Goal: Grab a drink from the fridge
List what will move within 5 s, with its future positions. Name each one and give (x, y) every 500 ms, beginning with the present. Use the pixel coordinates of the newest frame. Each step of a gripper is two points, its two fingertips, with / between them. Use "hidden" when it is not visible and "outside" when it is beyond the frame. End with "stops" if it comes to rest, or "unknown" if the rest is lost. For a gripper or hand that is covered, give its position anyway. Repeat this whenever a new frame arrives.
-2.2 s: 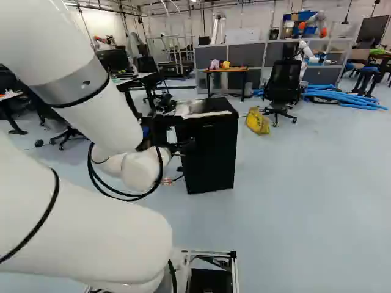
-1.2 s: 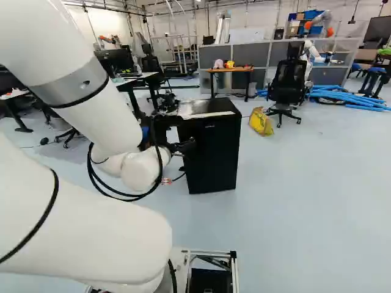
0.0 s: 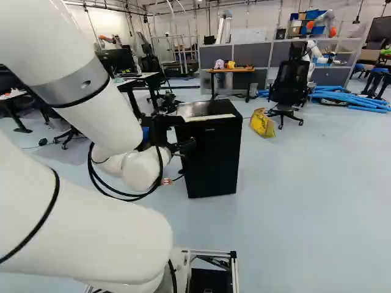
black mini fridge door: (211, 159) (216, 161) (219, 164) (219, 166) (219, 168) (221, 170) (221, 170) (221, 170) (222, 170) (224, 171) (225, 172)

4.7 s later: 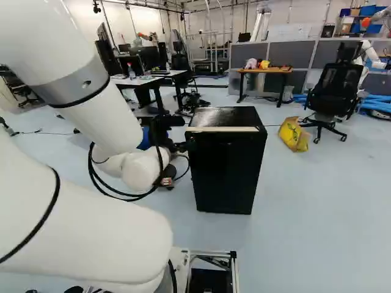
black gripper with orange fingertips: (194, 140)/(167, 137) (193, 140)/(167, 136) (193, 141)/(166, 136) (193, 143)/(168, 136) (193, 145)/(169, 138) (194, 146)/(171, 138) (197, 144)/(175, 136) (199, 145)/(178, 137) (199, 146)/(181, 138) (197, 144)/(179, 136) (197, 143)/(179, 135)

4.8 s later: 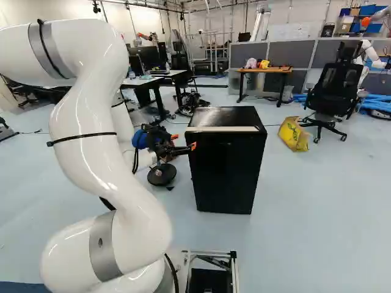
black gripper with orange fingertips: (196, 143)/(178, 136) (198, 143)/(180, 135) (199, 143)/(183, 134) (200, 144)/(184, 134) (201, 145)/(185, 135) (202, 146)/(186, 135) (200, 149)/(185, 138) (199, 152)/(185, 141) (200, 152)/(186, 140) (201, 152)/(188, 138) (202, 153)/(191, 139)

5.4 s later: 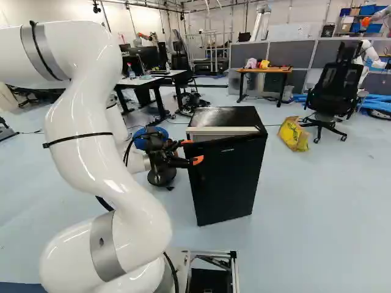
black mini fridge door: (224, 179) (225, 182) (227, 186) (231, 190) (236, 194) (243, 198) (249, 200) (252, 201) (254, 201) (262, 202) (276, 203)
black gripper with orange fingertips: (203, 157)/(193, 142) (206, 164)/(197, 146) (211, 172)/(204, 152) (216, 181)/(213, 158) (221, 192)/(223, 165) (224, 201)/(234, 172) (225, 207)/(243, 179) (223, 205)/(245, 179) (226, 199)/(252, 176) (237, 193)/(266, 173) (250, 189)/(283, 171)

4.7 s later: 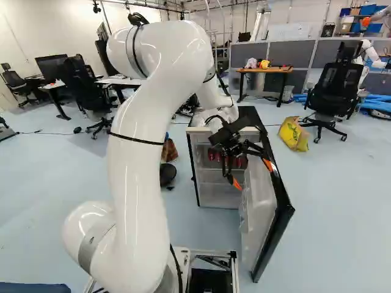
black mini fridge door: (266, 203) (283, 203) (295, 201) (300, 200) (303, 199) stops
black gripper with orange fingertips: (242, 190)/(272, 172) (256, 187)/(290, 170) (274, 186)/(307, 168) (284, 184)/(313, 163) (293, 181)/(318, 157) (300, 181)/(318, 154) (306, 182)/(316, 152) (308, 178)/(307, 147) (304, 172)/(293, 142) (293, 166)/(276, 140) (280, 165)/(258, 142)

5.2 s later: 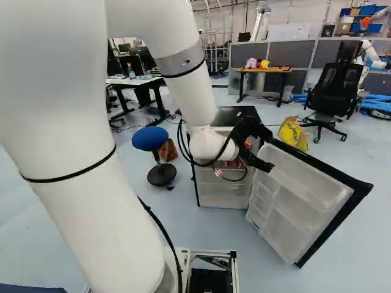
black gripper with orange fingertips: (274, 165)/(251, 144) (263, 168)/(236, 149) (254, 173)/(224, 156) (252, 176)/(222, 161) (251, 177)/(221, 164) (251, 177)/(221, 165) (250, 176)/(220, 166) (249, 175)/(220, 165) stops

